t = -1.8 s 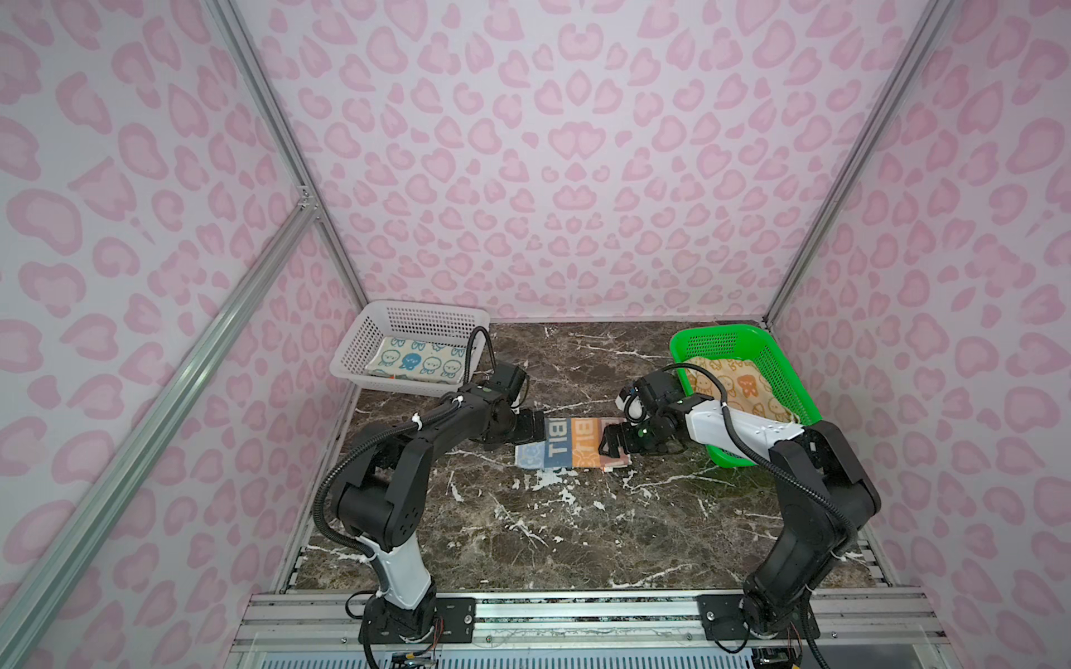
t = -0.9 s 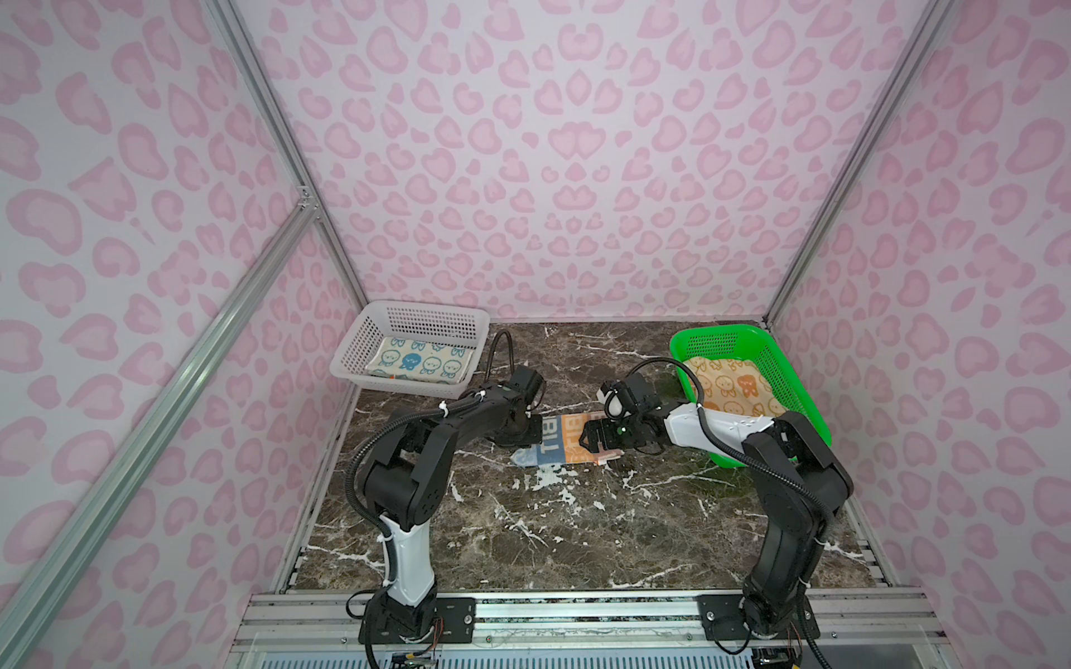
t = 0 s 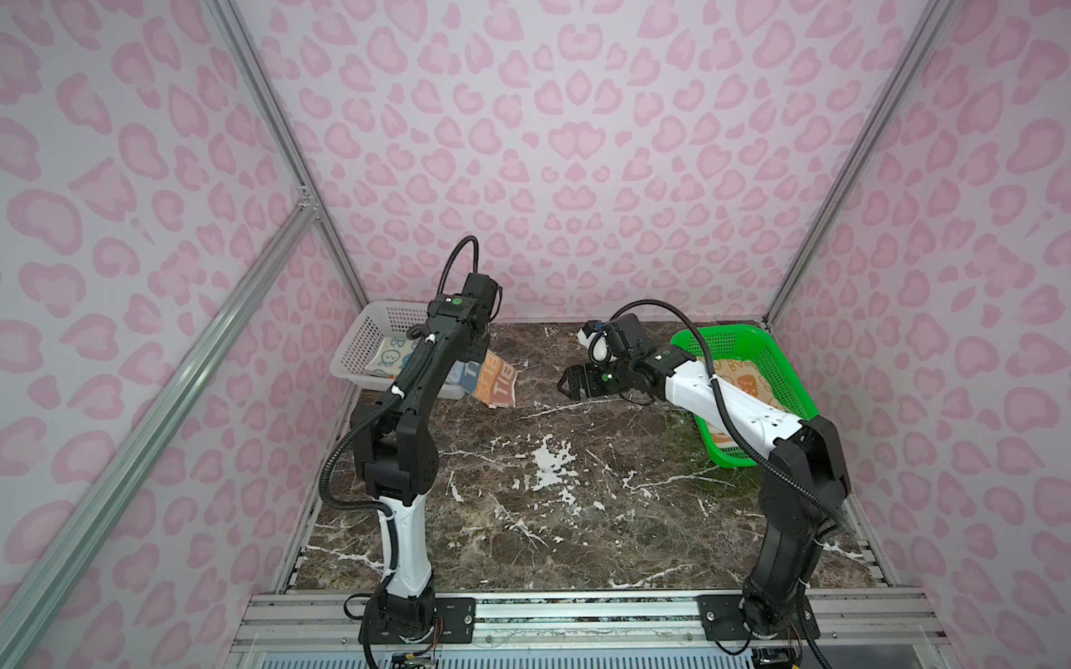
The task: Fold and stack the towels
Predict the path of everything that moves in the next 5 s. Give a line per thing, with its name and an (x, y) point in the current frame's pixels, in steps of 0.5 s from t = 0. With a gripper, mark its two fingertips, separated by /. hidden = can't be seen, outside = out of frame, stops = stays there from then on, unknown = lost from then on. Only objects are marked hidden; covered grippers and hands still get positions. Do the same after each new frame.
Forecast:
striped lettered towel: (480, 378) (470, 360) (449, 353) (440, 354) (432, 355) (426, 358) stops
robot's left gripper: (457, 352)/(459, 353) (430, 334)/(432, 335) (405, 339)/(407, 340) (397, 333)/(399, 334) (394, 333)/(396, 334) (387, 333)/(395, 336) (377, 318)/(411, 333) (489, 269)/(527, 289) (595, 313)/(624, 342) (618, 332)/(647, 362) (608, 338)/(640, 367)
robot's right gripper: (558, 388)/(592, 382) (534, 373)/(566, 364) (515, 362)/(546, 352) (514, 370)/(545, 361) (513, 368)/(544, 361) (517, 365)/(547, 358) (540, 350)/(572, 343) (686, 353)/(724, 367) (716, 399)/(746, 417) (726, 412)/(727, 413) (728, 388)/(728, 388)

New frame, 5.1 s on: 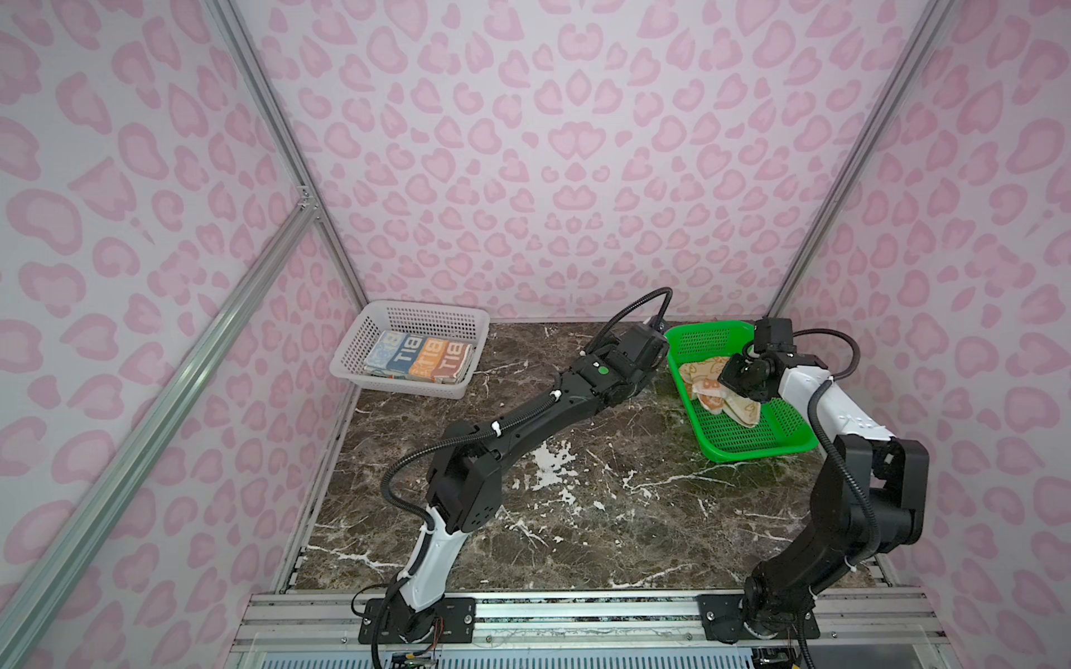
orange rabbit towel: (721, 390) (619, 351) (579, 423) (577, 419) (567, 413) (565, 417) (559, 413) stops
robot's left gripper: (605, 337)/(637, 365) (519, 332)/(564, 345) (488, 399)/(533, 402) (505, 426)/(548, 425) (505, 430)/(548, 427) (504, 437)/(547, 434) (552, 442)/(594, 450) (558, 458)/(590, 469) (565, 463)/(580, 468) (567, 456)/(572, 457) (538, 416)/(540, 417)
robot's right gripper: (727, 381)/(728, 382) (626, 322)/(627, 323) (603, 410)/(629, 412) (601, 449)/(619, 448) (578, 426)/(578, 426) (574, 440)/(588, 438) (610, 425)/(634, 428) (625, 428)/(655, 434) (622, 432)/(652, 438) (610, 439)/(639, 443) (589, 429)/(618, 431)

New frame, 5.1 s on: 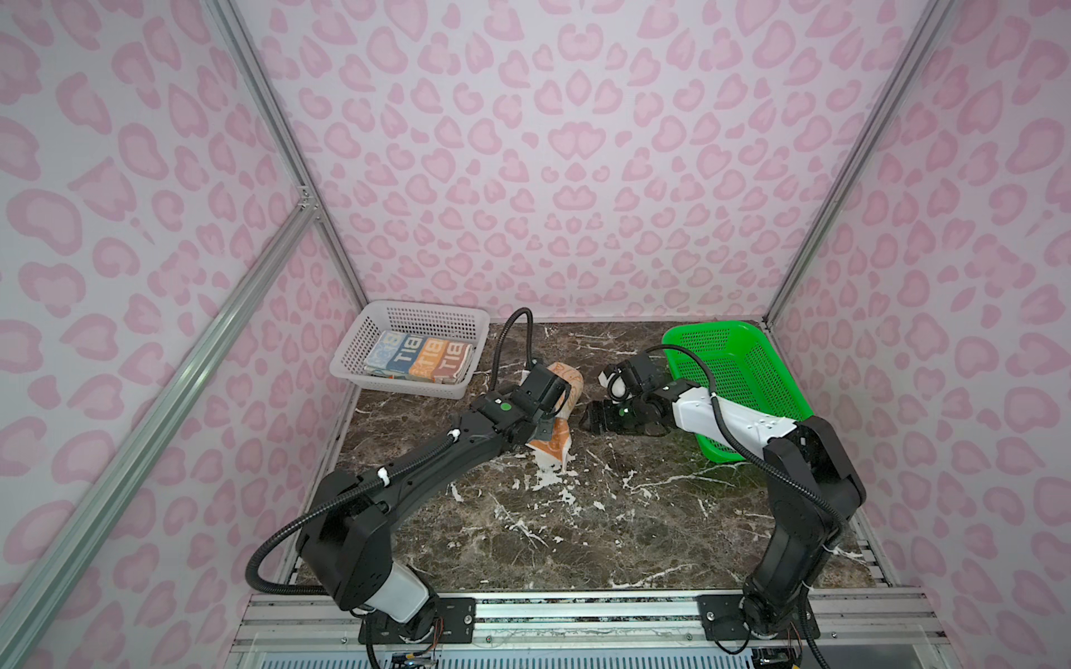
orange rabbit towel: (551, 413) (535, 424) (532, 425) (533, 424) (533, 424) (534, 423) (538, 387) (541, 367) (569, 385) (587, 405) (583, 417)
robot's left gripper: (529, 415)/(531, 415) (481, 425)/(483, 425) (475, 432)/(477, 432) (478, 435)/(480, 435) (480, 435)/(481, 435) (480, 434)/(481, 434) (483, 353)/(485, 353) (490, 299)/(492, 299) (509, 338)/(512, 339) (520, 325)/(522, 325) (532, 325)/(533, 325)
robot's right gripper: (580, 426)/(609, 427) (548, 431)/(578, 428) (545, 413)/(571, 415) (544, 417)/(561, 421) (554, 417)/(556, 418) (563, 407)/(563, 407) (584, 332)/(585, 332) (621, 311)/(622, 311) (660, 320)/(661, 320) (657, 301)/(657, 301) (640, 328)/(640, 329)

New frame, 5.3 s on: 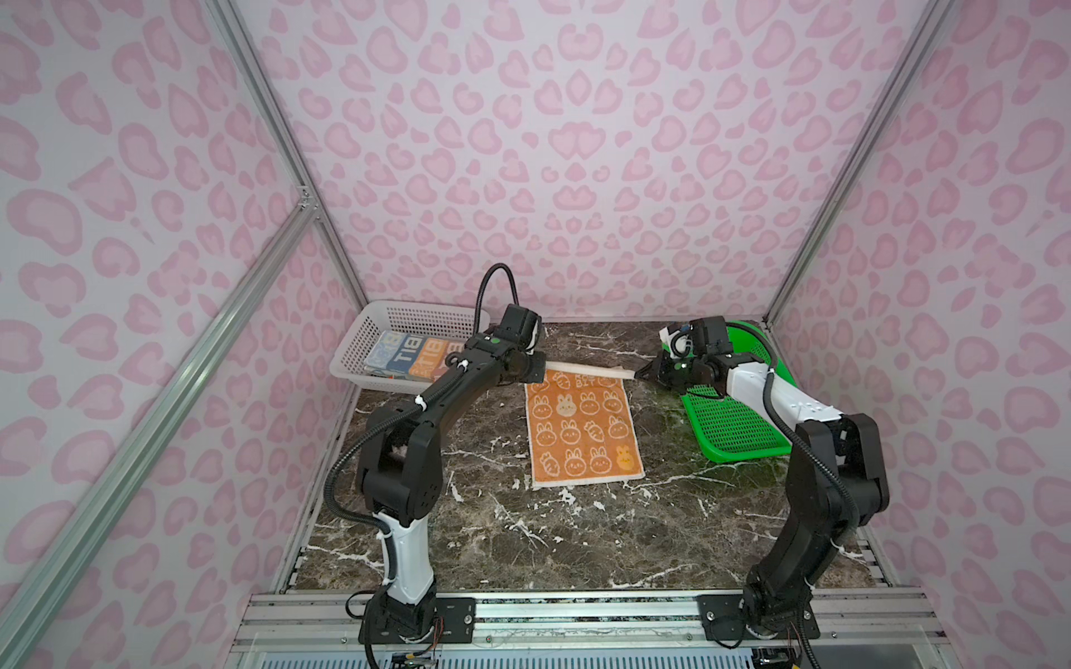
robot's left gripper: (530, 370)/(532, 370) (532, 444)/(534, 444) (535, 445)/(539, 445) (531, 459)/(534, 459) (527, 404)/(530, 404) (524, 435)/(527, 435) (531, 439)/(535, 440) (537, 456)/(551, 460) (519, 428)/(559, 434) (540, 423)/(575, 413) (529, 440)/(564, 429)
robot's right gripper: (638, 375)/(638, 375) (640, 439)/(641, 439) (646, 429)/(646, 429) (640, 458)/(640, 458) (632, 404)/(632, 404) (635, 434)/(636, 434) (638, 421)/(639, 422) (642, 441)/(643, 441) (630, 425)/(646, 432) (609, 412)/(635, 426) (604, 431)/(629, 442)

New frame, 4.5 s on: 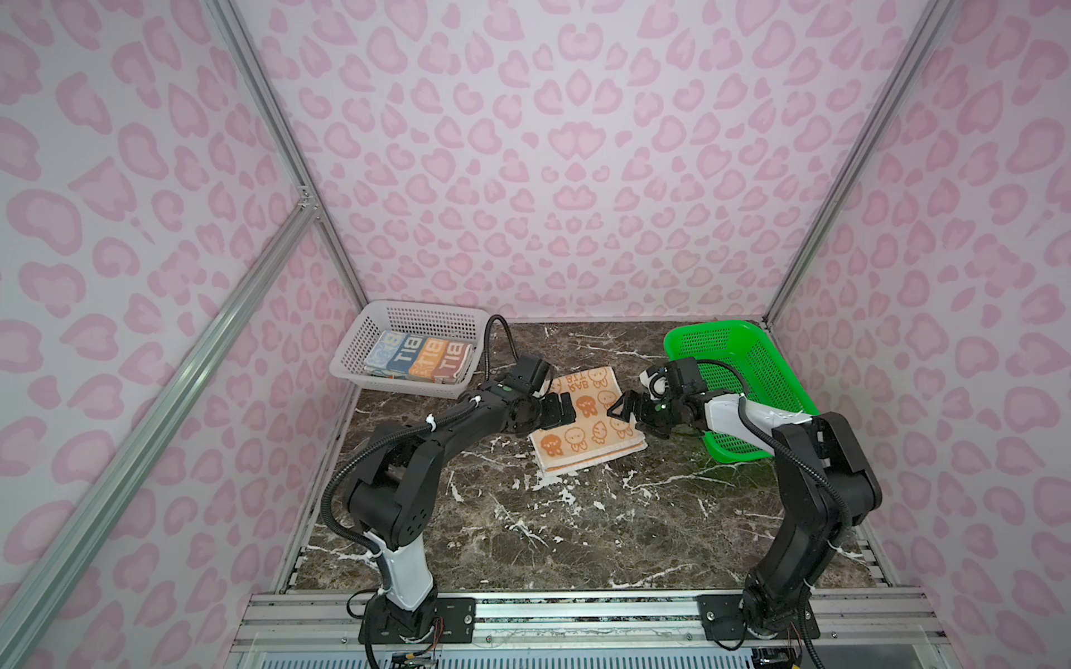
robot's left gripper: (540, 426)/(576, 415) (527, 440)/(562, 429) (519, 400)/(557, 398) (519, 370)/(558, 372) (522, 374)/(559, 376) (515, 381)/(551, 382) (515, 390)/(551, 389) (515, 392)/(550, 391) (514, 393)/(549, 393) (511, 388)/(543, 387) (518, 388)/(538, 387)
robot's right gripper: (609, 413)/(635, 426) (603, 432)/(628, 443) (604, 387)/(632, 397) (607, 371)/(631, 374) (610, 377)/(623, 376) (604, 376)/(609, 375) (613, 376)/(617, 376) stops

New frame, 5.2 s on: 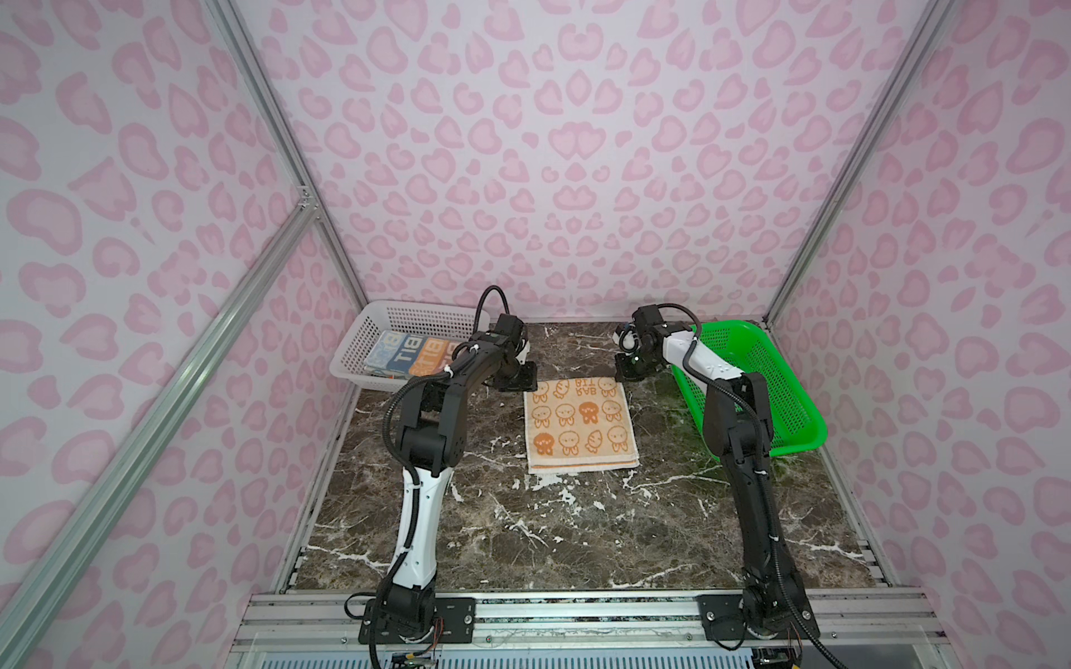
robot's left gripper: (520, 389)/(537, 389) (525, 388)/(537, 388) (530, 388)/(531, 388) (527, 377)/(528, 377) (531, 393)/(532, 393) (529, 422)/(530, 422) (534, 440)/(535, 440) (524, 442)/(546, 444) (548, 428)/(582, 427) (542, 462)/(577, 460) (521, 438)/(559, 438)
robot's right gripper: (616, 380)/(617, 380) (616, 381)/(617, 380) (616, 381)/(617, 381) (624, 369)/(625, 369) (634, 384)/(635, 384) (637, 420)/(638, 420) (639, 426)/(640, 427) (632, 431)/(644, 432) (615, 427)/(641, 431) (612, 448)/(638, 454) (618, 425)/(650, 432)

